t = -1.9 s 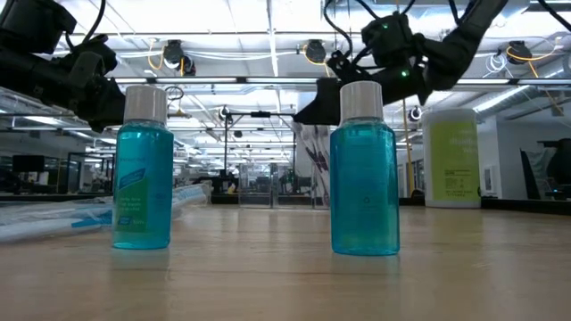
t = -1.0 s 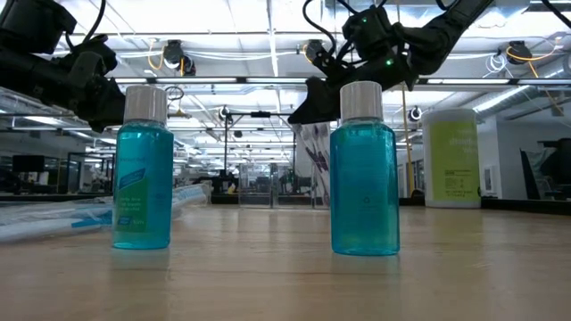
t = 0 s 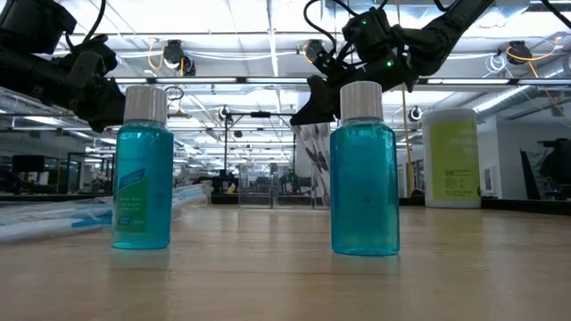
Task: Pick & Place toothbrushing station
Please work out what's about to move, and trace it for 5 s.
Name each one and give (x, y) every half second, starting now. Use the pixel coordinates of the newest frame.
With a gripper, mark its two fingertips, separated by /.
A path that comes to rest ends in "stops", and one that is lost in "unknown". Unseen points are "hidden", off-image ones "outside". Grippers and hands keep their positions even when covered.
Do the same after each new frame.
wrapped purple toothbrush: (317, 162) (316, 155) (318, 159) (319, 164) (319, 164) (319, 164) (315, 161) (313, 160) (313, 160) (308, 146) (316, 156)
robot's right gripper: (297, 121)/(298, 121) (295, 109)/(295, 109) (317, 96)/(317, 96) (342, 100)/(342, 100) (344, 109)/(344, 109) (351, 131)/(351, 131) (340, 108)/(341, 108) (300, 125)/(307, 127) (288, 133)/(293, 134) (287, 118)/(287, 118) (312, 118)/(313, 119)

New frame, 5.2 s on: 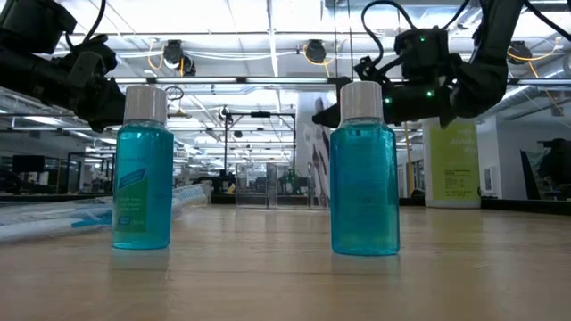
robot's right gripper: (317, 119)/(317, 120) (318, 129)/(318, 129) (320, 139)/(324, 140) (316, 125)/(321, 127) (317, 107)/(322, 108) (309, 94)/(313, 95) (313, 127)/(318, 128) (308, 115)/(310, 115) (357, 171)/(357, 171) (355, 174)/(356, 173) (360, 165)/(358, 167)

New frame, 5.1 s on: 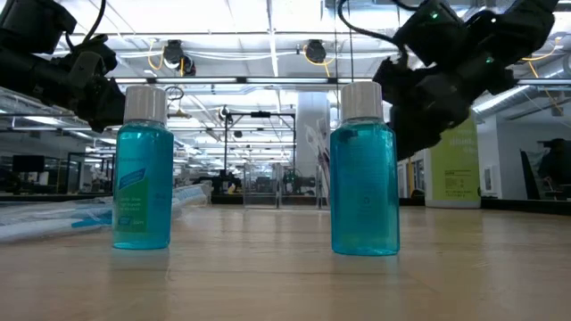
blue mouthwash bottle: (364, 171) (364, 171) (364, 171) (364, 171) (354, 158) (324, 119) (294, 79) (289, 97) (289, 130) (289, 142) (294, 145)
robot's right gripper: (366, 167)/(364, 169) (447, 158)/(427, 171) (410, 81)/(383, 102) (374, 102)/(347, 121) (360, 116)/(343, 129) (343, 103)/(335, 112) (292, 39)/(292, 45) (291, 79)/(292, 83) (297, 106)/(299, 108) (289, 126)/(291, 128) (295, 120)/(297, 122)

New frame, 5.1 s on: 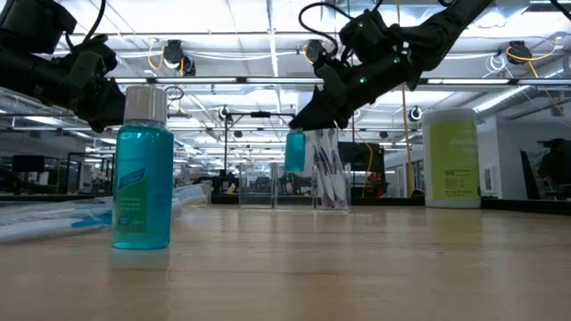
blue mouthwash bottle: (295, 146) (295, 162) (294, 177) stops
robot's right gripper: (296, 125)/(298, 127) (295, 147)/(297, 149) (294, 162)/(296, 163) (291, 158)/(294, 161) (289, 143)/(292, 146) (301, 104)/(303, 109) (370, 88)/(367, 93) (398, 68)/(395, 73) (397, 77)/(395, 81) (397, 80)/(395, 84) (395, 82)/(395, 85)

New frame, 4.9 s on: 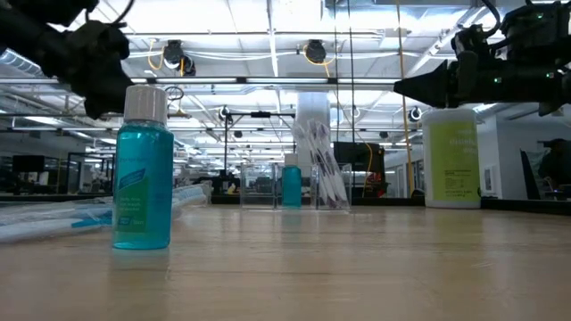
robot's left gripper: (151, 115)/(151, 105) (140, 138)/(145, 133) (147, 140)/(154, 137) (136, 157)/(146, 155) (136, 157)/(148, 155) (133, 158)/(148, 154) (134, 158)/(146, 154) (130, 157)/(142, 154) stops

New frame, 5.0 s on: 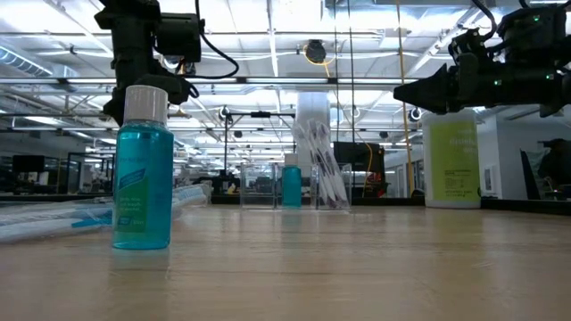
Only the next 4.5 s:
robot's left gripper: (133, 157)/(140, 155) (132, 152)/(138, 151) (144, 140)/(150, 139) (143, 141)/(152, 138) (138, 144)/(156, 141) (137, 151)/(156, 148) (134, 163)/(151, 162) (131, 162)/(148, 163) (136, 162)/(145, 163) (146, 159)/(152, 159)

